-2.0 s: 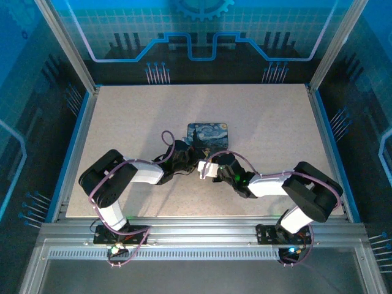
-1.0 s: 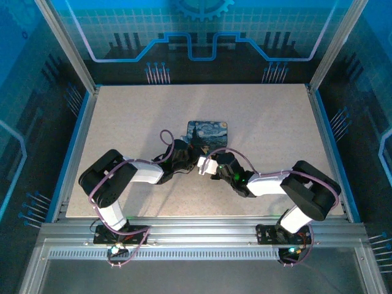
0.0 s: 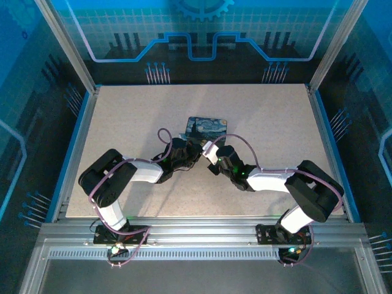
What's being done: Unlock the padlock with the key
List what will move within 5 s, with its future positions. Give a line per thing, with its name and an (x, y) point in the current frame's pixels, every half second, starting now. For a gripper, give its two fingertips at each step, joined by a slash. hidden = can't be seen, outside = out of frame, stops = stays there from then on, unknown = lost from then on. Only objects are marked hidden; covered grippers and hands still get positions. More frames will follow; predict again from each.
small blue padlock: (204, 147) (207, 149) (210, 151) (213, 153) stops
robot's left gripper: (204, 150)/(204, 149) (204, 152)/(205, 152) (202, 158)/(207, 151) (193, 153)/(200, 146) (178, 153)/(189, 145) (175, 139)/(189, 132) (184, 145)/(196, 139) (187, 146)/(197, 141) (185, 149)/(197, 144) (186, 145)/(197, 140) (200, 135)/(210, 132)
robot's right gripper: (210, 153)/(210, 153) (210, 156)/(210, 156) (213, 159)/(213, 158) (217, 158)/(217, 158) (218, 162)/(220, 162) (218, 157)/(225, 157) (216, 150)/(224, 149) (214, 143)/(223, 142) (222, 142)/(232, 140) (225, 151)/(233, 149) (216, 151)/(223, 149)

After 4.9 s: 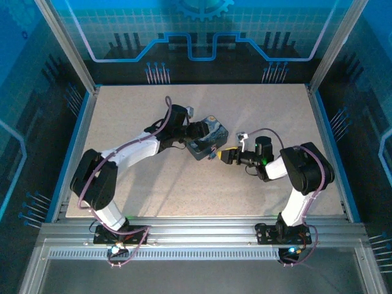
small blue padlock: (213, 154) (212, 154) (212, 154) (211, 154) (211, 154) (212, 154) (215, 153) (219, 150) (226, 151) (236, 161) (239, 176)
small silver key: (209, 158) (209, 158) (209, 158) (208, 159) (208, 159) (208, 159) (211, 157) (216, 154) (223, 155) (232, 165) (237, 181)
robot's left gripper: (198, 135)/(208, 131) (204, 140)/(213, 136) (205, 139)/(214, 135) (205, 139)/(214, 135) (205, 139)/(213, 135) (205, 139)/(213, 135) (205, 139)/(213, 135) (204, 139)/(215, 134) (190, 132)/(204, 128) (168, 138)/(187, 135) (162, 142)/(182, 139)
robot's right gripper: (218, 153)/(225, 151) (212, 151)/(218, 149) (210, 151)/(215, 149) (211, 151)/(214, 150) (212, 151)/(214, 151) (214, 151)/(214, 151) (219, 150)/(219, 150) (224, 147)/(224, 147) (230, 146)/(230, 146) (240, 158)/(240, 158) (244, 176)/(244, 176)

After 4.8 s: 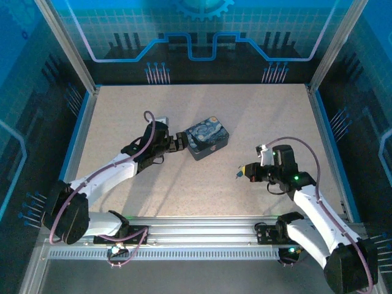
robot's left gripper: (163, 140)/(183, 137) (163, 146)/(182, 143) (173, 152)/(191, 147) (170, 144)/(188, 139) (147, 134)/(167, 128) (134, 136)/(156, 133) (129, 133)/(152, 131) (123, 140)/(144, 137) (130, 139)/(151, 139) (133, 136)/(154, 138) (129, 136)/(150, 137)
robot's right gripper: (244, 169)/(244, 169) (242, 181)/(242, 181) (235, 172)/(237, 172) (236, 162)/(245, 163) (252, 143)/(270, 145) (267, 144)/(288, 145) (266, 140)/(287, 140) (260, 138)/(280, 136) (252, 139)/(272, 135) stops

